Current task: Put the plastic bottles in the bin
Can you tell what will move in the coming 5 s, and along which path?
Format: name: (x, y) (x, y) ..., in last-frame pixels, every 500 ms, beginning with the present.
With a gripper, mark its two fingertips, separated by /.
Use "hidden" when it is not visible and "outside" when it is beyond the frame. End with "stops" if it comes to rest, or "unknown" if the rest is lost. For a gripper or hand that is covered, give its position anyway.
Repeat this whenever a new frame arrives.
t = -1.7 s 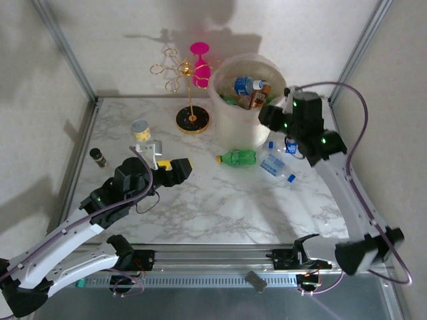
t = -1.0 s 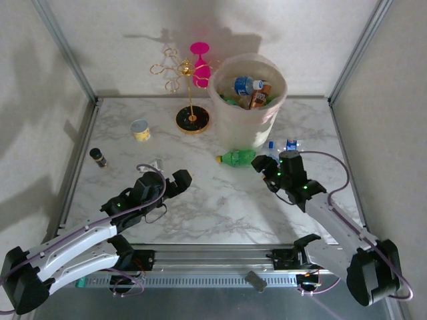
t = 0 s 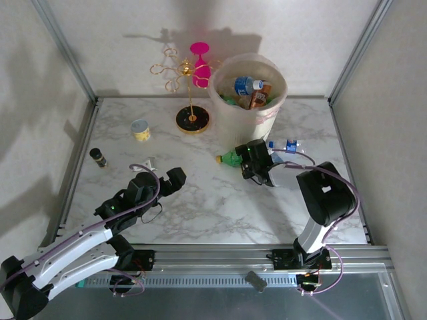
green bottle with yellow cap: (238, 158) (240, 160) (243, 161) (256, 148) (275, 106) (267, 71) (252, 78) (244, 84) (235, 90) (232, 93) (233, 94)
robot's left gripper: (162, 179)/(181, 170) (159, 174)/(178, 167) (160, 171)/(180, 165) (177, 171)/(197, 171) (178, 152)/(199, 152) (172, 152)/(194, 151) (170, 153)/(191, 153) (168, 155)/(190, 155) (167, 155)/(189, 155) (166, 156)/(188, 156) (173, 156)/(192, 158)
robot's right gripper: (238, 152)/(242, 167) (236, 152)/(239, 164) (242, 155)/(245, 166) (253, 151)/(258, 160) (275, 104)/(286, 110) (256, 69)/(272, 70) (247, 88)/(260, 85) (228, 91)/(253, 82) (229, 89)/(242, 87) (224, 86)/(240, 83) (240, 86)/(266, 85)

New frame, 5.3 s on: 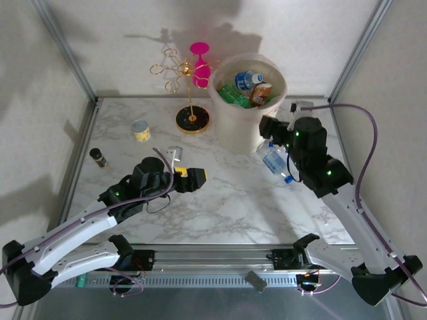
clear bottle with light blue label: (275, 163) (275, 163) (275, 163) (271, 164) (268, 163) (272, 162) (279, 125) (279, 90) (271, 91) (268, 91) (268, 89)
robot's left gripper: (187, 169)/(205, 171) (186, 179)/(205, 178) (183, 177)/(201, 176) (184, 178)/(202, 177) (183, 177)/(201, 176) (183, 169)/(201, 168) (180, 154)/(199, 154) (178, 155)/(197, 155) (177, 154)/(196, 154) (176, 154)/(196, 154) (173, 153)/(193, 153)
robot's right gripper: (267, 117)/(290, 121) (272, 155)/(292, 162) (267, 153)/(289, 159) (262, 157)/(277, 160) (263, 157)/(273, 159) (268, 154)/(278, 158) (280, 116)/(292, 120) (279, 62)/(292, 67) (269, 73)/(281, 77) (261, 75)/(280, 82) (294, 73)/(311, 83)

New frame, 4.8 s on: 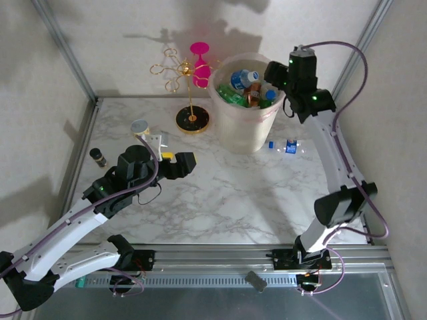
clear bottle with dark blue label: (288, 147) (288, 147) (288, 147) (288, 149) (292, 147) (305, 131) (298, 87) (289, 58) hidden hidden hidden
robot's left gripper: (173, 154)/(193, 154) (176, 164)/(195, 163) (178, 182)/(193, 175) (179, 176)/(195, 169) (178, 173)/(194, 166) (181, 154)/(199, 154) (176, 148)/(196, 148) (172, 148)/(192, 148) stops
robot's right gripper: (274, 69)/(293, 77) (315, 103)/(326, 115) (295, 131)/(300, 149) (291, 141)/(292, 158) (292, 144)/(292, 156) (309, 124)/(312, 135) (305, 84)/(315, 91) (286, 43)/(299, 47) (266, 56)/(279, 56) (244, 63)/(266, 60) (251, 47)/(266, 46)

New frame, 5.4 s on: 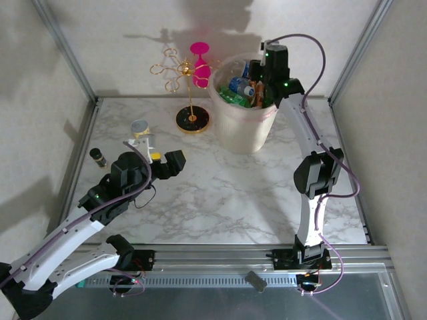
robot's left gripper: (160, 153)/(181, 151) (159, 150)/(181, 151) (144, 152)/(169, 155) (121, 151)/(146, 145) (119, 163)/(143, 158) (119, 154)/(142, 148) stops
robot's right gripper: (254, 65)/(260, 66) (253, 72)/(263, 73) (262, 110)/(288, 105) (277, 141)/(304, 140) (293, 151)/(316, 158) (289, 157)/(312, 161) (285, 152)/(308, 154) stops

